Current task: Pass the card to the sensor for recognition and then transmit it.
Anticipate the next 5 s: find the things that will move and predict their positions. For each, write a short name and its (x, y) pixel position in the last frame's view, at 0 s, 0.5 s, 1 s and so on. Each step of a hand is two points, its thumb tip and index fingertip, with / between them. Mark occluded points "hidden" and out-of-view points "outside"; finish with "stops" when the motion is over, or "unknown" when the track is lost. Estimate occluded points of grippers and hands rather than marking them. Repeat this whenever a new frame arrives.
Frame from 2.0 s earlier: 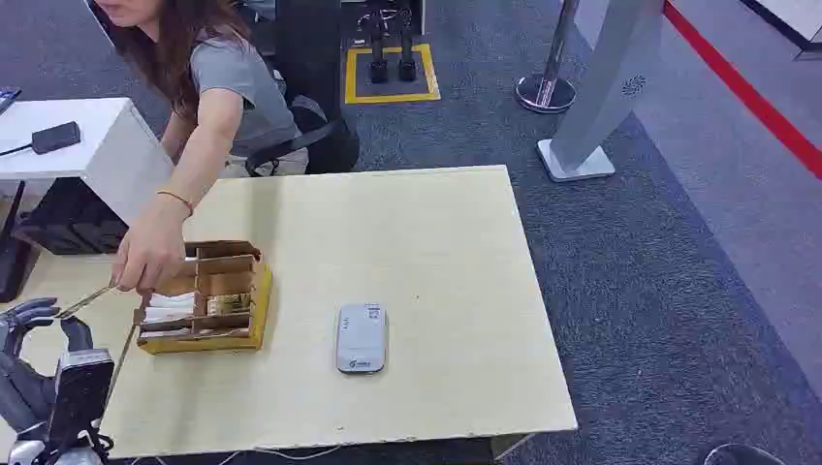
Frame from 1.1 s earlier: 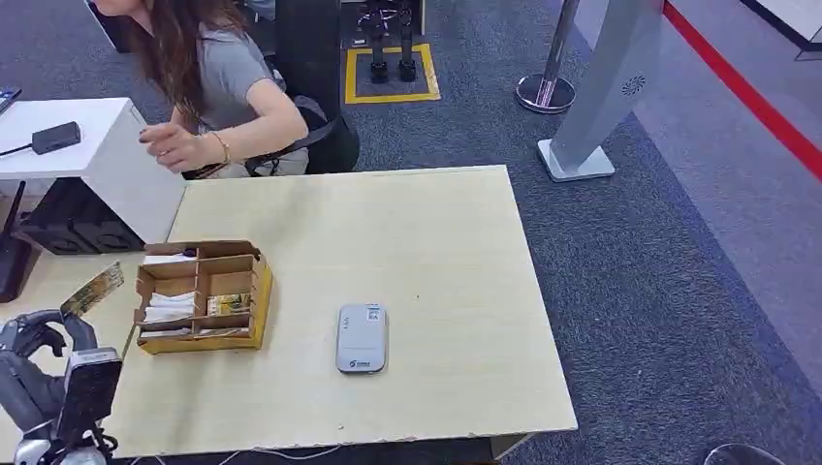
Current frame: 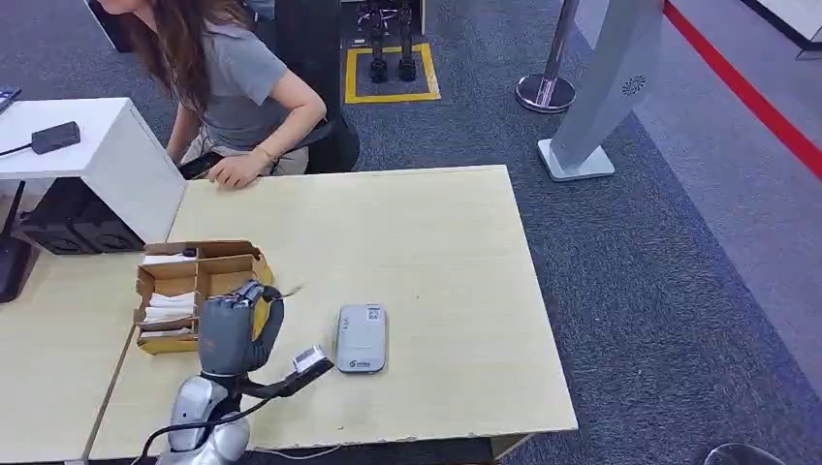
yellow-green printed card: (280, 294) (326, 316) (336, 318) (347, 319) (370, 325) (325, 279) (280, 232) (211, 227) (181, 232) (200, 215) (219, 197)
black smartphone: (199, 166) (197, 166) (197, 160) (207, 167) (194, 206) stops
grey robot hand: (274, 297)/(268, 290) (316, 322)/(322, 315) (328, 323)/(335, 317) (340, 324)/(347, 316) (361, 330)/(370, 322) (318, 286)/(326, 277) (275, 241)/(281, 232) (207, 236)/(213, 227) (176, 241)/(182, 232) (181, 246)/(192, 219) (187, 251)/(202, 205)
human hand on the right: (216, 170)/(209, 179) (208, 168)/(205, 177) (210, 158)/(209, 167) (225, 159)/(225, 171) (211, 198)/(211, 211) (204, 189)/(213, 206) (198, 180)/(216, 202) (235, 166)/(231, 194) (197, 222)/(203, 229) (214, 203)/(219, 211) (231, 185)/(236, 193)
human hand on the left: (180, 163)/(175, 168) (182, 159)/(176, 166) (185, 155)/(178, 162) (192, 160)/(184, 166) (198, 162)/(189, 172) (195, 162)/(186, 172) (193, 163)/(184, 172) (195, 164)/(186, 175) (195, 163)/(186, 173) (191, 159)/(182, 169) (186, 154)/(177, 165)

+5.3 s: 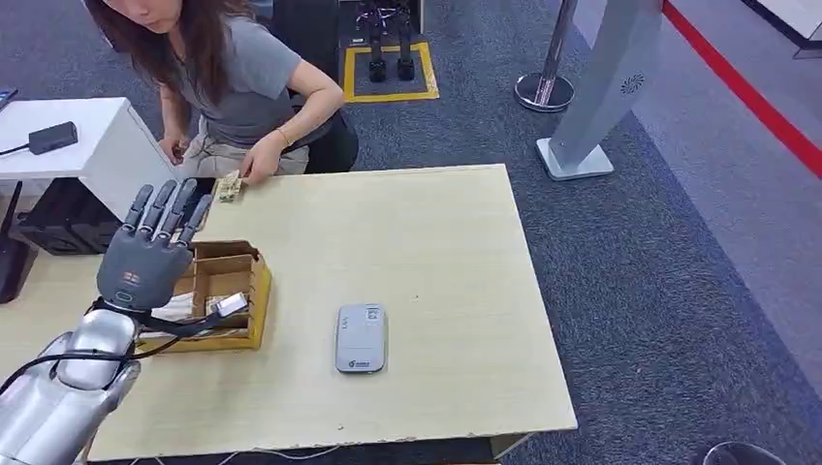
grey robot hand: (190, 254)/(208, 197) (205, 277)/(223, 213) (220, 294)/(233, 224) (212, 324)/(229, 255) (196, 352)/(217, 283) (192, 358)/(212, 287) (213, 347)/(230, 278) (235, 355)/(253, 285) (235, 358)/(255, 287) (229, 353)/(247, 291) (230, 347)/(241, 302)
human hand on the right: (242, 173)/(245, 182) (244, 179)/(248, 187) (213, 203)/(220, 216) (209, 219)/(217, 229) (212, 226)/(220, 234) stops
human hand on the left: (184, 152)/(175, 162) (194, 164)/(184, 173) (198, 168)/(187, 177) stops

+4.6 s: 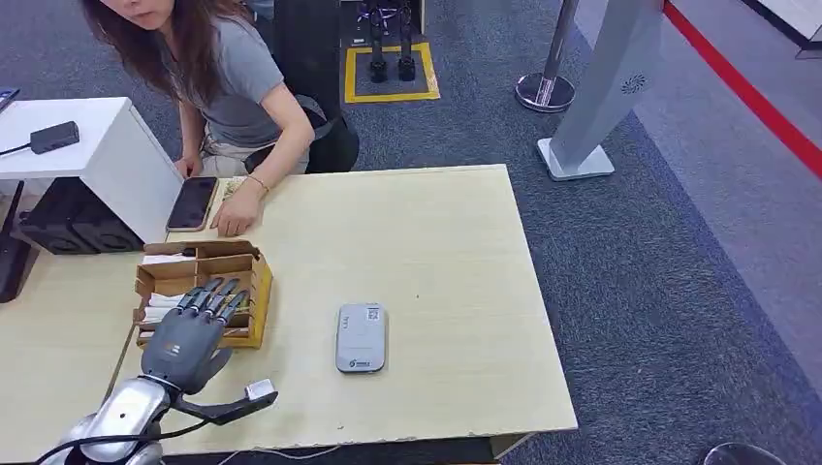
grey robot hand: (229, 351)/(245, 293) (230, 346)/(240, 304) (229, 342)/(238, 307) (227, 343)/(236, 308) (224, 347)/(234, 317) (220, 344)/(229, 321) (216, 338)/(222, 325) (224, 339)/(234, 303) (228, 340)/(240, 294) (230, 341)/(244, 290) (227, 339)/(237, 297)
human hand on the right: (211, 226)/(220, 234) (211, 226)/(220, 234) (211, 226)/(220, 234) (195, 202)/(175, 208) (205, 209)/(198, 220) (209, 212)/(206, 223) stops

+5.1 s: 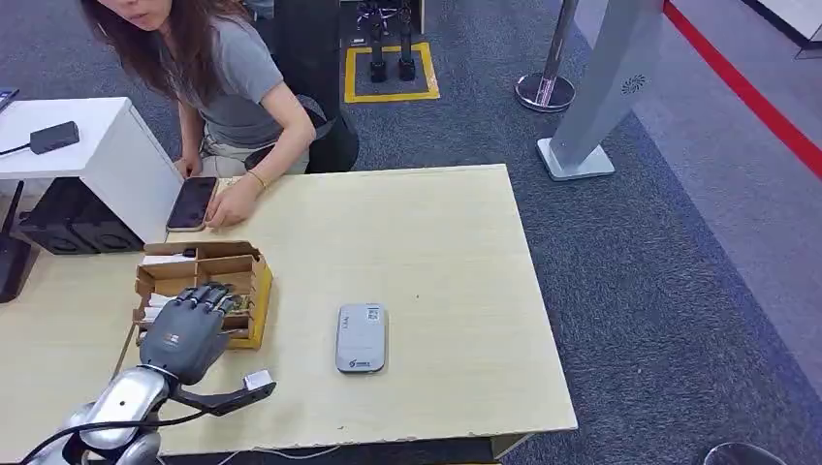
pale gold printed card: (224, 331) (224, 331) (223, 332) (222, 333) (222, 331) (226, 318) (245, 342) (266, 375) (284, 402) (282, 401) (267, 388)
grey robot hand: (226, 338)/(235, 299) (224, 338)/(231, 302) (220, 336)/(226, 309) (216, 334)/(222, 316) (214, 332)/(219, 317) (213, 320)/(219, 305) (216, 315)/(226, 281) (220, 311)/(234, 255) (220, 312)/(237, 238) (203, 333)/(220, 259) (185, 353)/(206, 278)
human hand on the right: (209, 213)/(207, 225) (209, 213)/(207, 225) (209, 213)/(207, 225) (209, 213)/(208, 225) (209, 213)/(208, 225) (208, 212)/(206, 224) (225, 225)/(226, 238) (246, 240)/(252, 256) (265, 275)/(276, 295) (272, 364)/(293, 388) (275, 369)/(289, 380)

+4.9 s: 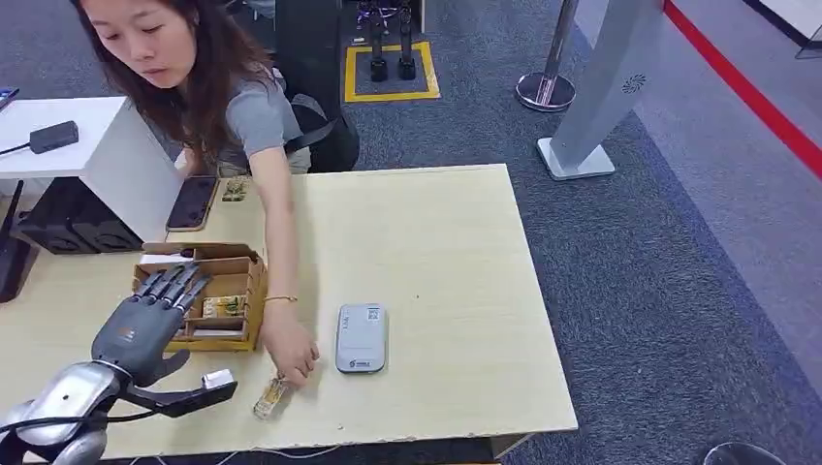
pale gold printed card: (272, 394) (247, 363) (221, 331) stops
grey robot hand: (186, 353)/(208, 279) (180, 350)/(199, 277) (175, 347)/(190, 275) (172, 351)/(187, 277) (166, 355)/(180, 280) (167, 351)/(179, 280) (168, 344)/(180, 285) (169, 339)/(177, 293) (166, 335)/(172, 303) (165, 334)/(171, 302) (159, 333)/(164, 308)
human hand on the right: (281, 374)/(298, 383) (249, 351)/(252, 369) (216, 329)/(207, 356) (245, 274)/(254, 328) (254, 252)/(271, 297) (258, 255)/(272, 280) (250, 241)/(259, 248) (247, 243)/(256, 252) stops

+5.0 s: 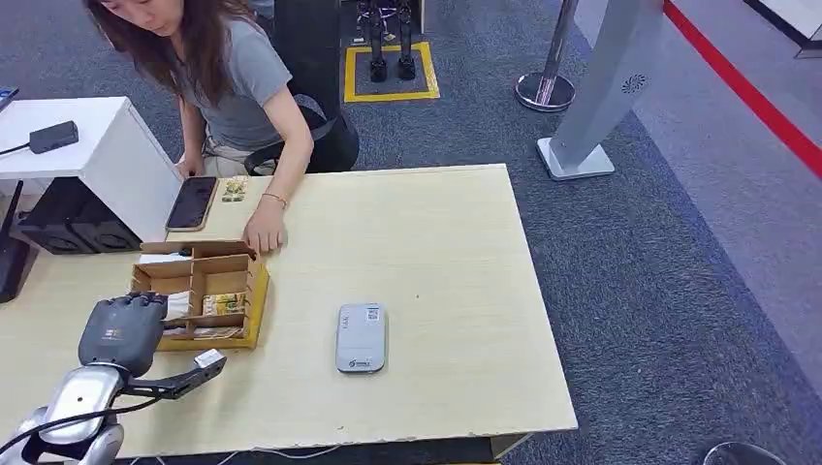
pale printed card: (161, 330) (159, 324) (153, 290) (144, 230) (136, 170) (134, 137) (148, 120) (197, 144) (231, 191) (227, 215) (245, 206)
grey robot hand: (159, 333)/(164, 308) (157, 328)/(162, 310) (153, 294)/(157, 276) (140, 232)/(140, 212) (127, 170)/(122, 149) (123, 145)/(121, 127) (132, 175)/(125, 108) (154, 195)/(136, 109) (177, 250)/(91, 173) (179, 325)/(81, 256) (169, 335)/(66, 268)
human hand on the right: (244, 241)/(253, 250) (244, 241)/(253, 250) (239, 235)/(250, 245) (197, 197)/(204, 207) (155, 159)/(158, 168) (139, 148)/(140, 157) (164, 131)/(165, 139) (212, 145)/(213, 154) (240, 180)/(242, 188) (235, 203)/(243, 211) (250, 193)/(258, 200)
human hand on the left: (202, 168)/(189, 177) (202, 168)/(189, 177) (202, 168)/(189, 177) (201, 168)/(189, 177) (201, 168)/(189, 177) (200, 168)/(189, 177) (107, 116)/(92, 116) (4, 72)/(0, 54) (8, 66)/(0, 51) (171, 149)/(164, 153) (187, 160)/(178, 167)

